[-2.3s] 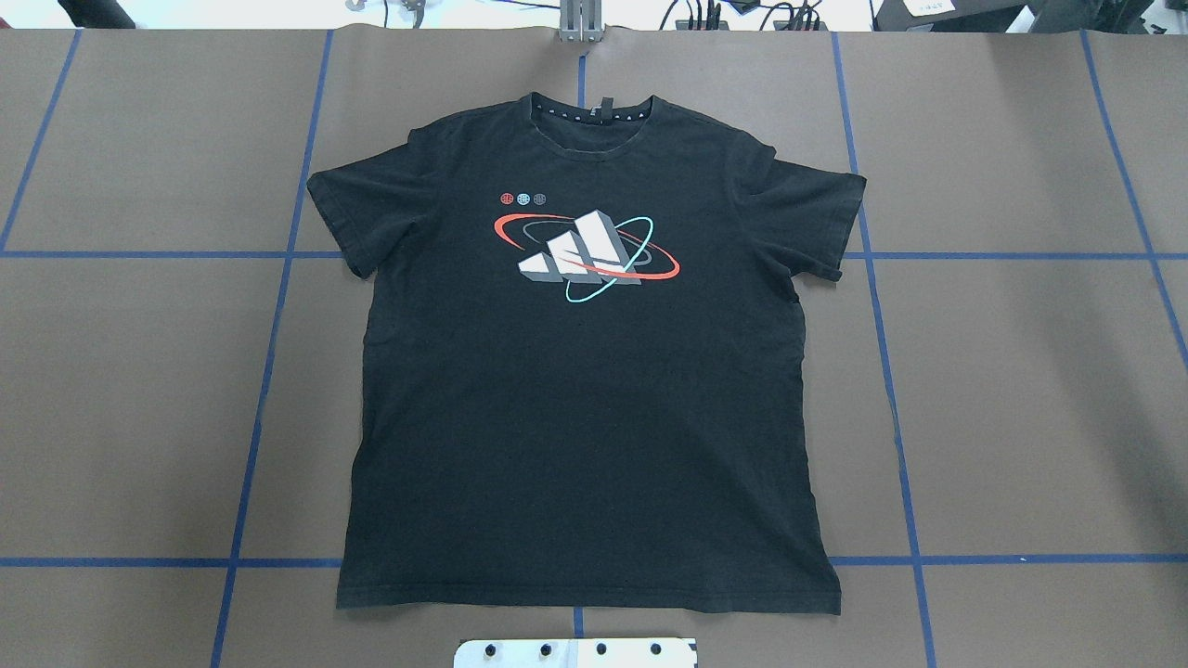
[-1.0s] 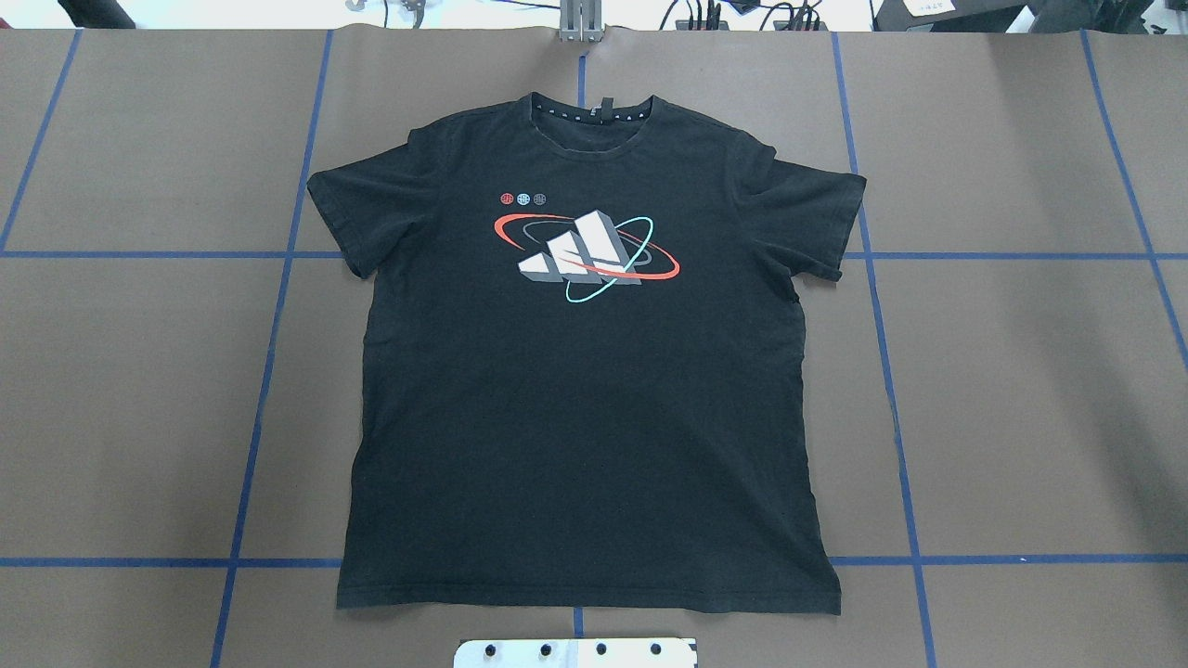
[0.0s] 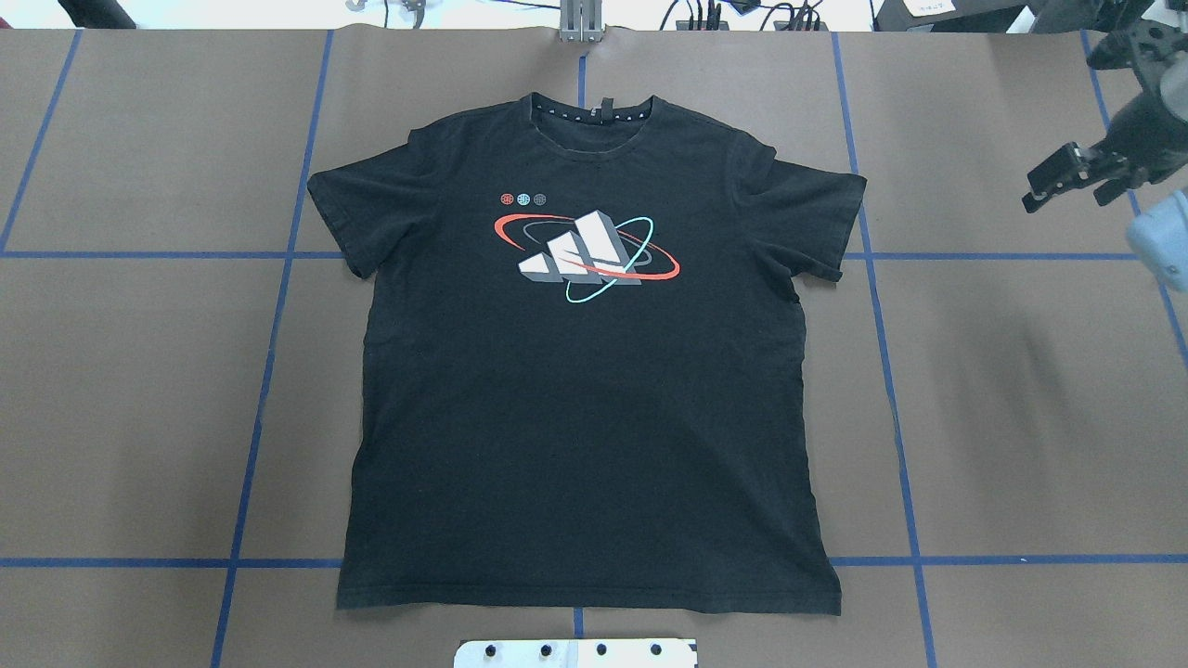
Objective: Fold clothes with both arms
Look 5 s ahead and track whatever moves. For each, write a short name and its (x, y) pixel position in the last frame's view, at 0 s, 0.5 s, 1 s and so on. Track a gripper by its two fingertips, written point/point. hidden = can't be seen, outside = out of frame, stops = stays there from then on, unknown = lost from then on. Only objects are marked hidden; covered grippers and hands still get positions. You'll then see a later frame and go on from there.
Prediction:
robot's right gripper: (1029, 207)/(1096, 200) (927, 159)/(988, 162) (880, 167)/(937, 172) (856, 172)/(905, 172) (851, 180)/(886, 179) (854, 184)/(877, 183) (858, 178)/(858, 178) (883, 202)/(883, 202) (891, 214)/(891, 214) (810, 194)/(810, 194) (718, 207)/(718, 207)

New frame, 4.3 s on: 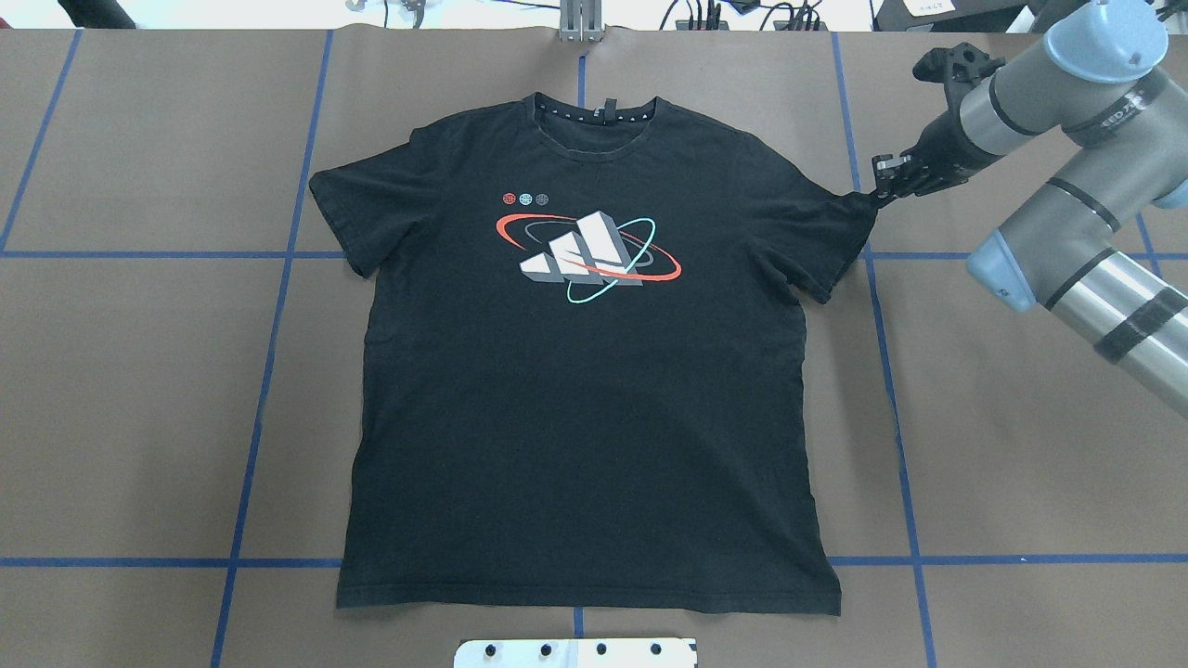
robot's left gripper: outside outside outside outside outside (51, 146)/(115, 161) (194, 163)/(246, 173) (247, 164)/(299, 176) (269, 162)/(312, 173) (292, 169)/(316, 176) (300, 176)/(323, 182)
robot's right gripper: (849, 196)/(849, 196) (740, 205)/(740, 205) (692, 202)/(692, 202) (679, 195)/(679, 195) (666, 190)/(682, 193) (654, 202)/(711, 216) (714, 252)/(775, 267) (737, 266)/(799, 281) (744, 269)/(806, 285) stops

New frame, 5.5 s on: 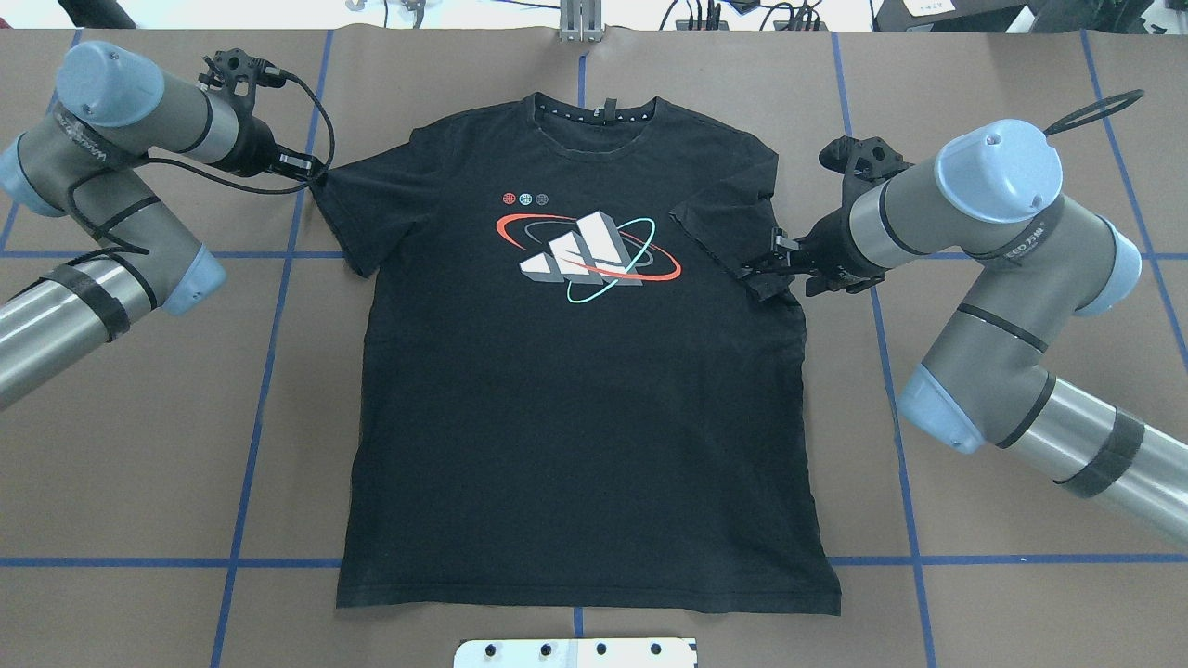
robot's left gripper: (305, 176)/(325, 181) (308, 176)/(326, 181) (318, 172)/(318, 172) (350, 172)/(350, 172) (421, 184)/(421, 184) (456, 161)/(456, 161) (467, 148)/(467, 148) (463, 158)/(483, 151) (424, 187)/(479, 166) (410, 202)/(464, 180) (405, 205)/(459, 184)
robot's right gripper: (743, 274)/(805, 289) (743, 277)/(804, 291) (741, 277)/(803, 291) (740, 277)/(801, 291) (741, 278)/(803, 292) (741, 280)/(803, 294) (740, 282)/(801, 296) (739, 279)/(800, 295) (714, 306)/(773, 336) (740, 416)/(799, 456) (781, 515)/(830, 550)

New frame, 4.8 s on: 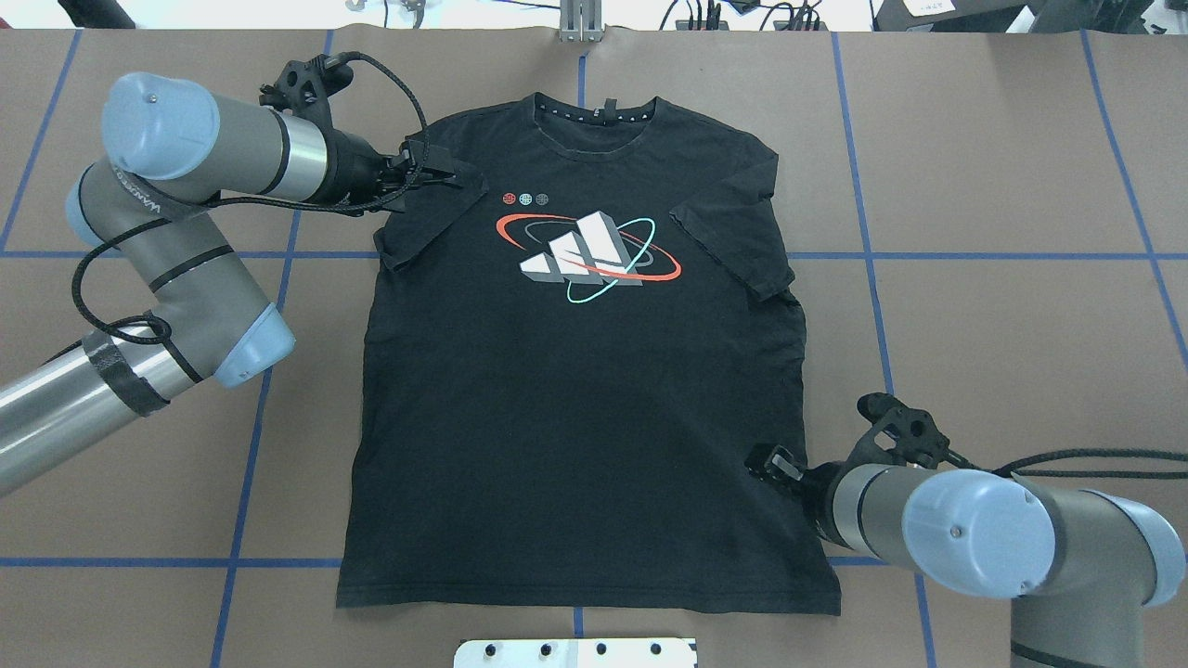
robot's left gripper: (407, 204)/(461, 183) (404, 206)/(459, 185) (404, 207)/(458, 186) (404, 210)/(458, 189) (404, 211)/(458, 190) (403, 212)/(457, 191) (403, 212)/(457, 191) (395, 224)/(448, 197) (357, 338)/(409, 306) (345, 484)/(398, 447) (343, 571)/(400, 531)
robot's right gripper: (759, 471)/(812, 510) (792, 546)/(843, 580) (799, 572)/(848, 607) (802, 577)/(851, 613) (806, 583)/(854, 618) (814, 588)/(851, 616) (831, 600)/(834, 602) (838, 610)/(839, 610) (846, 627)/(847, 628) stops

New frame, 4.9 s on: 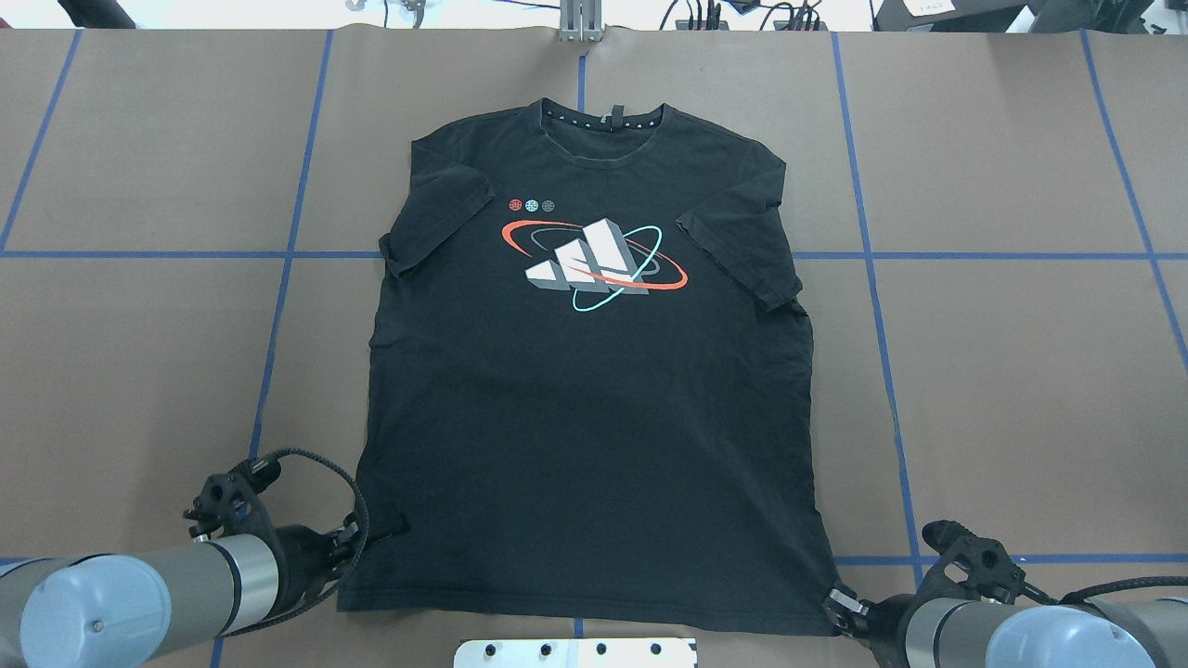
black printed T-shirt: (592, 377) (592, 377) (592, 377) (592, 377) (592, 377) (592, 377) (591, 378) (587, 385) (586, 362) (585, 331) (585, 300)
robot's left gripper: (348, 562)/(404, 522) (320, 590)/(376, 550) (325, 617)/(377, 579) (330, 619)/(375, 586) (331, 618)/(372, 588) (349, 605)/(359, 598) (356, 607)/(356, 607) (331, 628)/(331, 628) (326, 624)/(326, 624) (330, 490)/(331, 490) (332, 350)/(332, 350)
robot's right gripper: (843, 623)/(845, 624) (842, 620)/(844, 621) (842, 621)/(843, 622) (841, 621)/(843, 622) (841, 621)/(843, 622) (840, 619)/(841, 620) (840, 618)/(841, 619) (848, 625)/(850, 626) (862, 604)/(864, 605) (866, 490)/(867, 492) (840, 357)/(841, 359)

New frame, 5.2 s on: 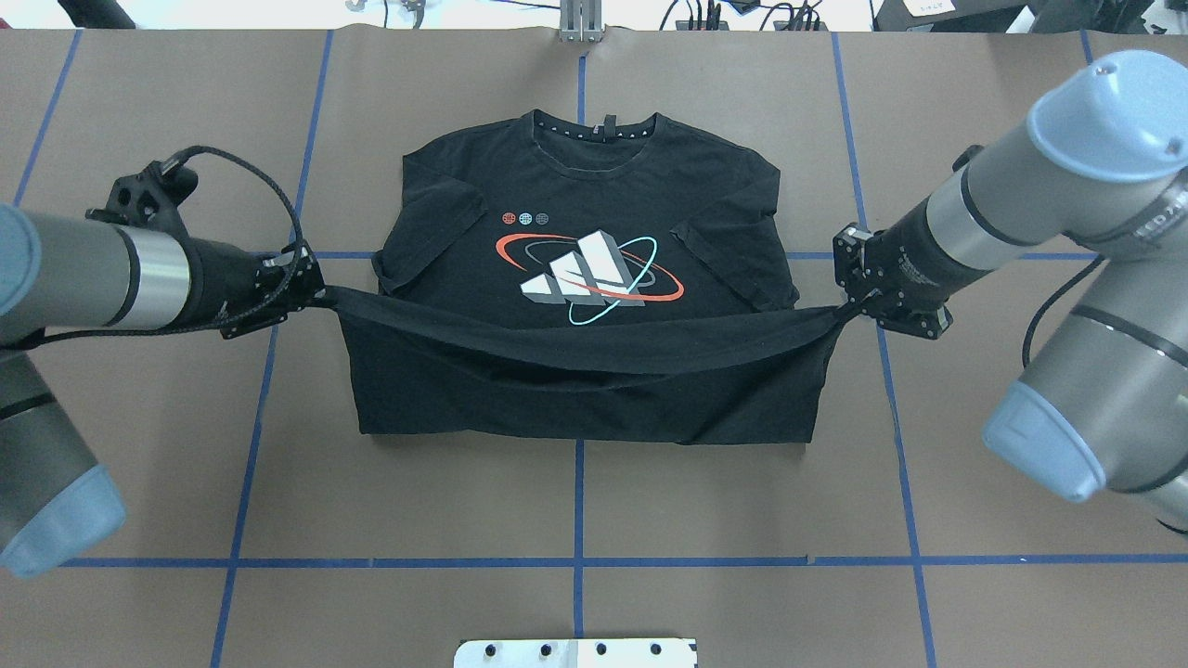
black printed T-shirt: (585, 291) (582, 269) (577, 256) (575, 248) stops
robot's left gripper: (333, 300)/(333, 300) (342, 201)/(342, 201) (346, 162)/(347, 162) (358, 143)/(358, 143) (364, 137)/(364, 136) (363, 139)/(366, 136) (360, 140)/(373, 129) (361, 128)/(377, 113) (354, 127)/(371, 110) stops
robot's right gripper: (841, 316)/(842, 317) (831, 233)/(832, 234) (811, 184)/(812, 185) (797, 165)/(798, 165) (787, 168)/(788, 169) (785, 169)/(788, 171) (761, 153)/(779, 168) (746, 197)/(778, 226) (760, 282)/(797, 313) (752, 322)/(789, 352) (758, 331)/(793, 359)

